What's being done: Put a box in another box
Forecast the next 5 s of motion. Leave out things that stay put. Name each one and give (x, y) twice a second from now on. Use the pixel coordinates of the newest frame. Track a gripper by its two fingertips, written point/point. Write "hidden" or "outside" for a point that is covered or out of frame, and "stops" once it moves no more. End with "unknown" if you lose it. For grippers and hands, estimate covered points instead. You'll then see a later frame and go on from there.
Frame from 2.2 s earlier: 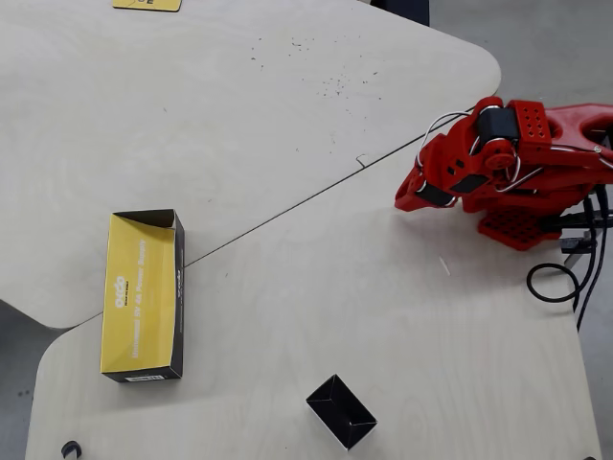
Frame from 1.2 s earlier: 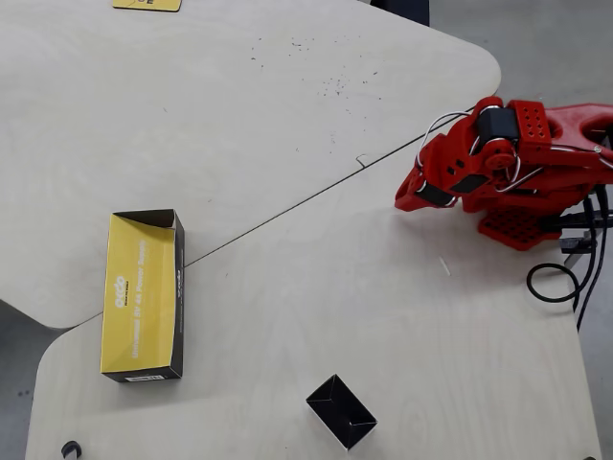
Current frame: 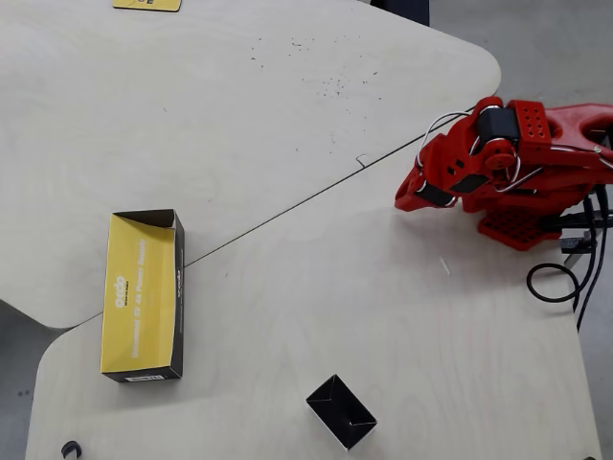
small black box: (341, 412) (341, 412) (341, 412) (341, 412) (341, 412) (341, 412) (341, 412) (341, 412) (344, 413) (347, 414) (314, 384)
gripper: (399, 203)/(399, 204) (399, 203)/(399, 204) (399, 204)/(399, 205) (338, 171)/(327, 184) (318, 230)/(281, 252) (340, 318)/(294, 355) (362, 354)/(321, 406) (354, 386)/(312, 438) (351, 392)/(307, 441) (359, 396)/(323, 441) (336, 382)/(311, 407)

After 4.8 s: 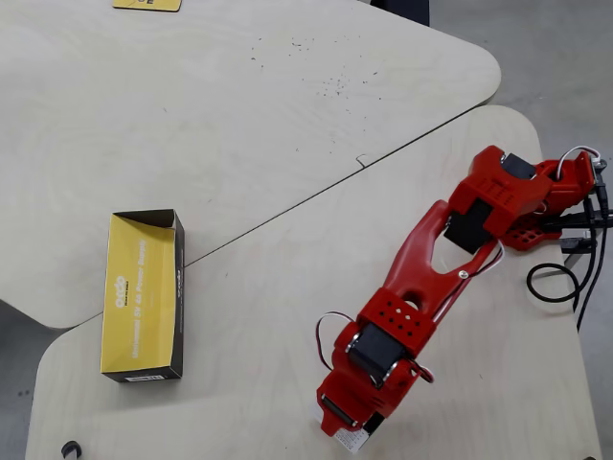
small black box: (349, 415) (262, 338) (180, 248) (157, 288) (146, 302) (146, 316) (147, 320) stops
gripper: (354, 401)/(332, 428) (260, 332)/(230, 350) (168, 244)/(137, 249) (155, 296)/(128, 307) (147, 300)/(121, 311) (158, 299)/(120, 317) (158, 281)/(118, 305) (241, 230)/(213, 264) (357, 215)/(354, 222) (382, 222)/(382, 222) (393, 220)/(393, 220)

